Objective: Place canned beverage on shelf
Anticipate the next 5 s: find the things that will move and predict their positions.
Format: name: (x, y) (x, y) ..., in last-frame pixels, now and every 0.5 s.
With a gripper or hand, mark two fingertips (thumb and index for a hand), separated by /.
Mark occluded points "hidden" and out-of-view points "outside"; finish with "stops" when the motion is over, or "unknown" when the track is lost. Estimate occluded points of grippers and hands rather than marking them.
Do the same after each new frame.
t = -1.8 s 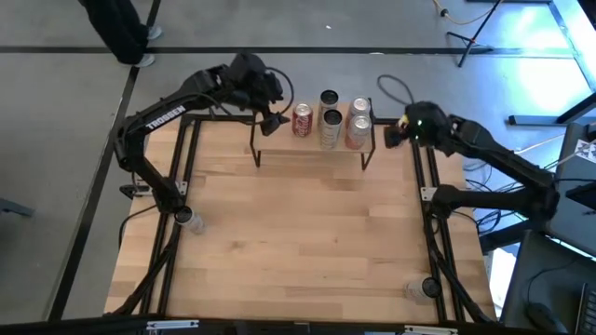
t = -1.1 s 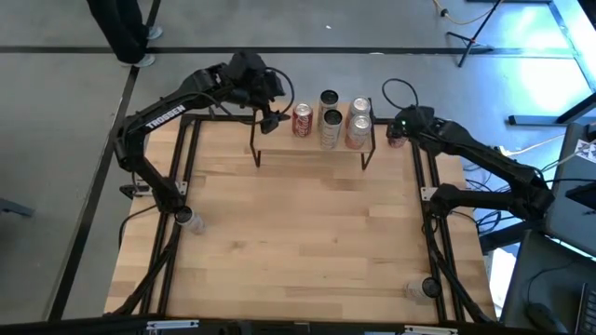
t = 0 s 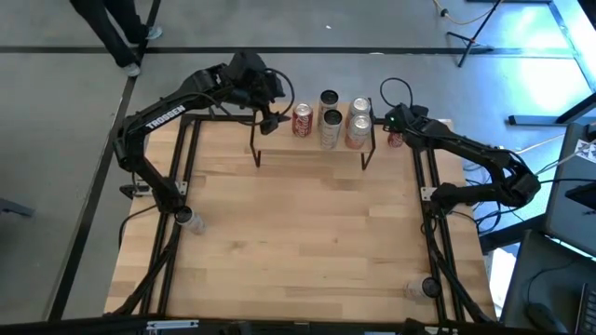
dark red soda can: (397, 136) (397, 136) (397, 136) (397, 136) (397, 136) (399, 136) (400, 136) (404, 137) (397, 150) (384, 169) (360, 185)
human hand: outside outside outside outside outside outside outside outside (183, 12)/(177, 16) (180, 24)/(173, 28) outside
robot's left gripper: (285, 97)/(290, 118) (285, 98)/(290, 119) (286, 97)/(290, 119) (286, 97)/(290, 118) (286, 97)/(290, 118) (286, 97)/(290, 118) (286, 97)/(290, 118) (284, 97)/(288, 118) (283, 102)/(287, 122) (283, 116)/(287, 138) (281, 133)/(289, 155)
robot's right gripper: (400, 124)/(419, 130) (399, 125)/(419, 131) (400, 124)/(419, 130) (398, 121)/(417, 128) (397, 124)/(416, 130) (397, 129)/(416, 134) (400, 132)/(413, 135) (403, 132)/(417, 134) (397, 145)/(411, 145) (383, 166)/(395, 162) (363, 186)/(372, 177)

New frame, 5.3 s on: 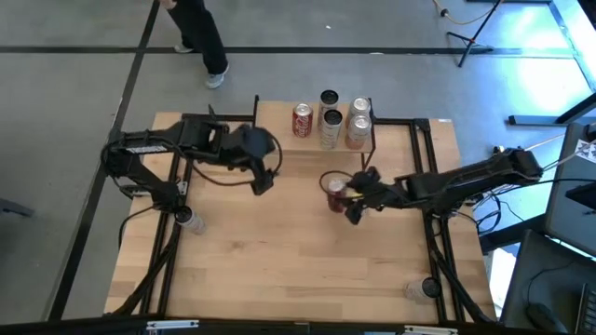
dark red soda can: (337, 195) (311, 205) (303, 213) (302, 212) (297, 212) (286, 198) (271, 176) (264, 180) (264, 182) (267, 162) (284, 142)
human hand: (174, 5)/(170, 8) outside outside outside outside outside outside outside outside outside (80, 14)/(79, 21)
robot's left gripper: (269, 152)/(279, 174) (256, 179)/(261, 201) (253, 197)/(256, 218) (257, 199)/(261, 219) (260, 200)/(265, 218) (256, 190)/(255, 210) (254, 160)/(249, 184) (268, 162)/(260, 187) (267, 164)/(261, 183) (268, 147)/(272, 163) (288, 124)/(294, 138)
robot's right gripper: (337, 197)/(344, 186) (313, 202)/(318, 194) (306, 212)/(312, 200) (303, 223)/(312, 204) (305, 224)/(311, 210) (289, 216)/(294, 201) (267, 194)/(269, 177) (258, 196)/(258, 179) (262, 203)/(261, 179) (330, 198)/(330, 173) (341, 190)/(346, 166)

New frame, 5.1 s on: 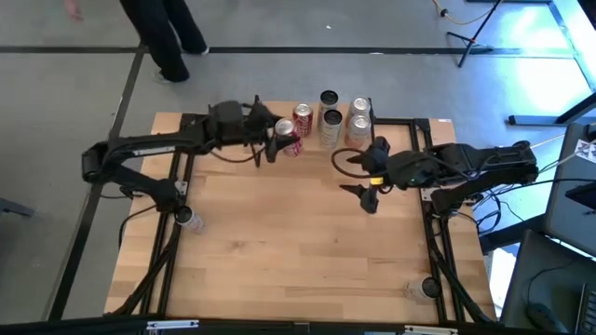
dark red soda can: (289, 138) (302, 137) (303, 135) stops
human hand: (80, 14)/(79, 21) outside outside outside outside outside (103, 7)/(99, 14) (104, 5)/(99, 9) outside outside outside
robot's left gripper: (292, 121)/(298, 136) (307, 121)/(311, 136) (309, 120)/(313, 135) (309, 120)/(313, 138) (307, 114)/(312, 133) (308, 135)/(309, 155) (308, 137)/(313, 156) (302, 145)/(303, 165) (258, 166)/(257, 185) (215, 190)/(220, 206) (188, 200)/(198, 215)

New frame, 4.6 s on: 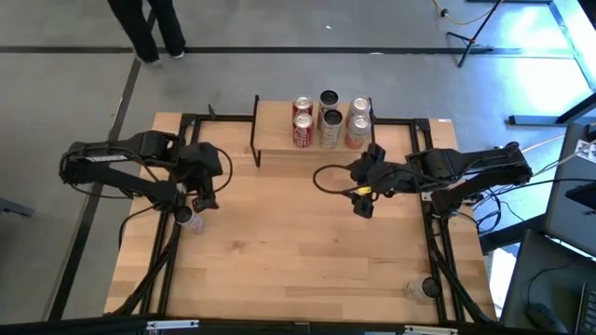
slim silver can with black lid: (190, 220) (190, 220) (190, 220) (190, 220) (190, 220) (192, 221) (197, 224) (221, 215) (249, 203) (268, 195) (273, 191)
robot's left gripper: (213, 191)/(218, 207) (187, 200)/(198, 214) (185, 196)/(197, 211) (182, 201)/(193, 218) (178, 206)/(189, 223) (186, 212)/(193, 228) (192, 216)/(196, 229) (211, 204)/(215, 217) (241, 191)/(242, 206) (257, 183)/(257, 200) (263, 179)/(263, 196)
robot's right gripper: (340, 191)/(347, 168) (340, 191)/(347, 168) (341, 191)/(347, 168) (341, 195)/(346, 171) (341, 195)/(346, 171) (341, 195)/(346, 171) (341, 195)/(346, 171) (338, 195)/(344, 171) (321, 197)/(327, 175) (298, 187)/(299, 182) (291, 191)/(291, 190)

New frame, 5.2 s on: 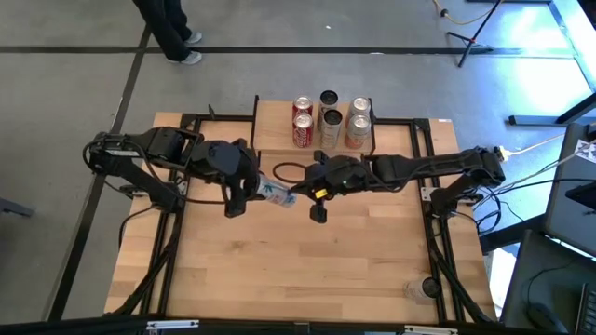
slim silver can with black lid: (273, 190) (274, 184) (271, 161) (268, 138) (272, 124) (279, 117) (281, 112) stops
robot's left gripper: (266, 175)/(266, 192) (272, 168)/(273, 185) (276, 159)/(278, 176) (272, 128)/(275, 145) (274, 107)/(277, 121) (282, 104)/(285, 116) (285, 98)/(287, 111) (285, 100)/(287, 113) (285, 98)/(288, 114) (283, 80)/(287, 99) (283, 109)/(286, 131)
robot's right gripper: (292, 191)/(292, 191) (291, 190)/(291, 190) (292, 184)/(292, 184) (321, 171)/(322, 171) (328, 167)/(328, 167) (330, 169)/(330, 168) (331, 169)/(331, 169) (332, 169)/(332, 169) (332, 169)/(332, 169) (334, 170)/(334, 169) (350, 179)/(350, 178)

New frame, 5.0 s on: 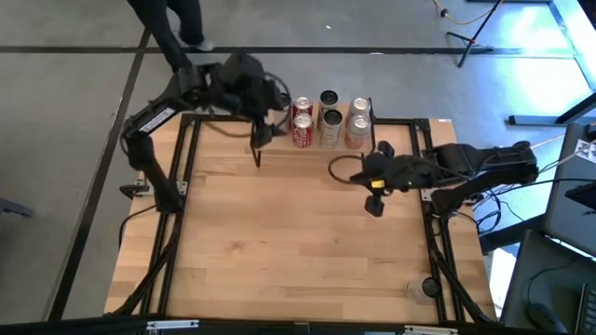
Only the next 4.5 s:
robot's left gripper: (283, 109)/(286, 131) (278, 151)/(281, 174) (255, 166)/(258, 189) (249, 173)/(250, 195) (249, 179)/(248, 202) (249, 182)/(247, 204) (249, 186)/(246, 208) (249, 186)/(245, 208) (242, 190)/(239, 212) (241, 211)/(238, 230)
robot's right gripper: (350, 179)/(350, 178) (352, 193)/(352, 193) (352, 220)/(355, 206) (388, 262)/(404, 245) (414, 290)/(435, 274) (419, 296)/(441, 282) (413, 299)/(433, 285) (417, 299)/(429, 289) (372, 282)/(382, 271) (328, 246)/(334, 232)

